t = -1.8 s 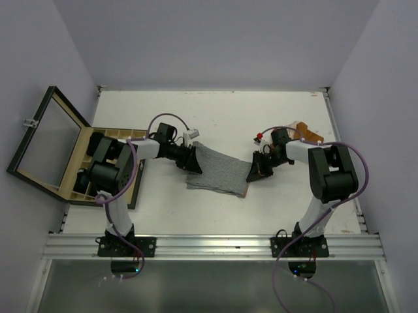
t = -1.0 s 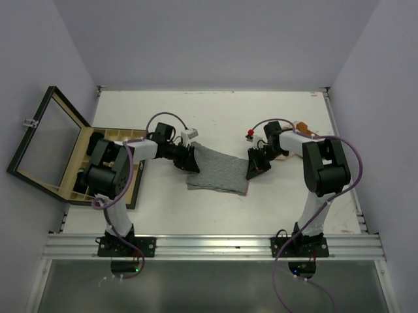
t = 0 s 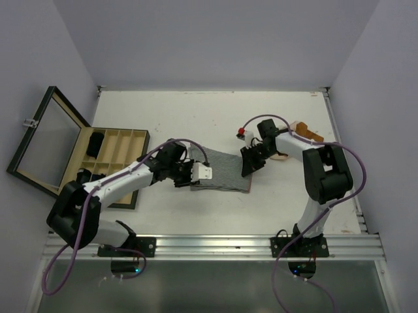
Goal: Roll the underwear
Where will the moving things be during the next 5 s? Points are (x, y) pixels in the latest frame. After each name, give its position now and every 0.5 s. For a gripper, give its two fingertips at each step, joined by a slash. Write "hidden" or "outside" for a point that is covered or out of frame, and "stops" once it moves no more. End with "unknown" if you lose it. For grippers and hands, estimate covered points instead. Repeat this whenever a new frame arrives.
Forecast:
grey striped underwear: (219, 170) (220, 176) (221, 181) (222, 183) (227, 171) (227, 172) (225, 178) stops
robot's left gripper: (194, 176)/(194, 184) (192, 183)/(194, 189) (184, 193)/(185, 198) (191, 184)/(193, 188) (210, 147)/(214, 151) (209, 165)/(212, 171) (200, 181)/(201, 184) (194, 157)/(197, 164) (190, 157)/(194, 164) (189, 161)/(192, 166) (191, 166)/(191, 166)
robot's right gripper: (242, 175)/(243, 174) (230, 186)/(231, 186) (236, 159)/(239, 158) (240, 192)/(244, 192) (239, 173)/(244, 173) (238, 160)/(241, 159) (238, 180)/(240, 180) (228, 158)/(233, 155) (235, 157)/(241, 150) (238, 159)/(242, 152) (239, 158)/(240, 158)

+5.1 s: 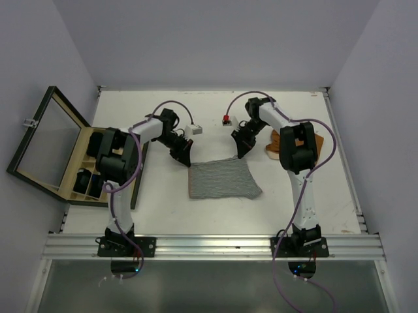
grey striped underwear: (223, 179) (217, 175) (225, 185) (232, 194) (237, 200) (239, 203) (226, 183) (215, 165) (220, 162) (223, 161) (228, 159)
robot's left gripper: (190, 165)/(190, 165) (185, 159)/(185, 159) (184, 178)/(184, 178) (195, 190)/(195, 190) (199, 202)/(199, 202) (203, 200)/(203, 200) (191, 187)/(191, 187) (187, 171)/(187, 171) (195, 172)/(195, 172) (205, 175)/(205, 175) (220, 182)/(220, 182)
robot's right gripper: (239, 157)/(239, 157) (240, 157)/(240, 157) (245, 177)/(245, 176) (251, 183)/(251, 182) (251, 167)/(252, 166) (242, 196)/(242, 196) (225, 178)/(226, 178) (220, 155)/(221, 156) (221, 180)/(221, 180) stops

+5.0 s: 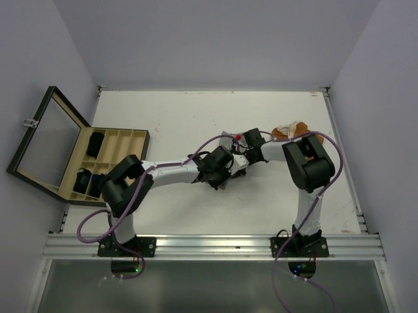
robot's right gripper: (219, 178)/(219, 178) (227, 174)/(227, 174) (224, 179)/(224, 179) (230, 172)/(231, 172) (236, 133)/(239, 134) (234, 141)/(238, 143) (232, 140)/(233, 141) (232, 136)/(232, 136) (238, 135)/(238, 135) (245, 139)/(245, 139) (235, 138)/(236, 138)

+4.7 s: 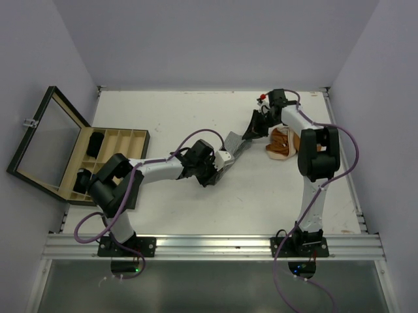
robot's right gripper: (243, 139)/(243, 139) (222, 136)/(225, 137) (233, 132)/(238, 134) (241, 140)/(244, 141) (240, 144)/(244, 145) (237, 144)/(243, 147) (235, 138)/(240, 141) (234, 138)/(239, 141) (234, 139)/(234, 139) (236, 135)/(236, 135) (237, 137)/(238, 138)

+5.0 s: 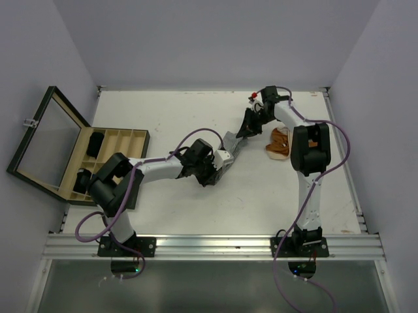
robot's right gripper: (237, 137)/(238, 138) (237, 138)/(240, 139) (239, 141)/(244, 143) (239, 141)/(244, 143) (241, 140)/(241, 140) (241, 140)/(241, 140) (228, 138)/(229, 139) (219, 143)/(226, 147) (226, 133)/(230, 135) (241, 136)/(245, 137) (241, 141)/(246, 142)

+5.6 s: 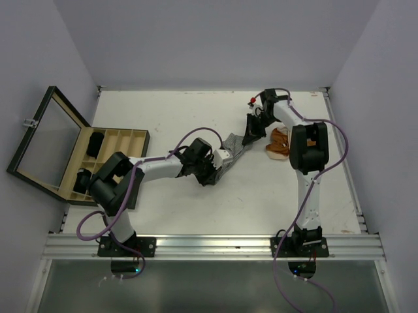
robot's right gripper: (243, 144)/(243, 144) (244, 138)/(245, 138) (246, 141)/(250, 142) (231, 136)/(233, 136) (222, 139)/(226, 139) (222, 141)/(227, 141) (224, 143)/(227, 143) (228, 142)/(228, 142) (246, 145)/(249, 146) (238, 131)/(241, 132) (216, 163)/(218, 164)

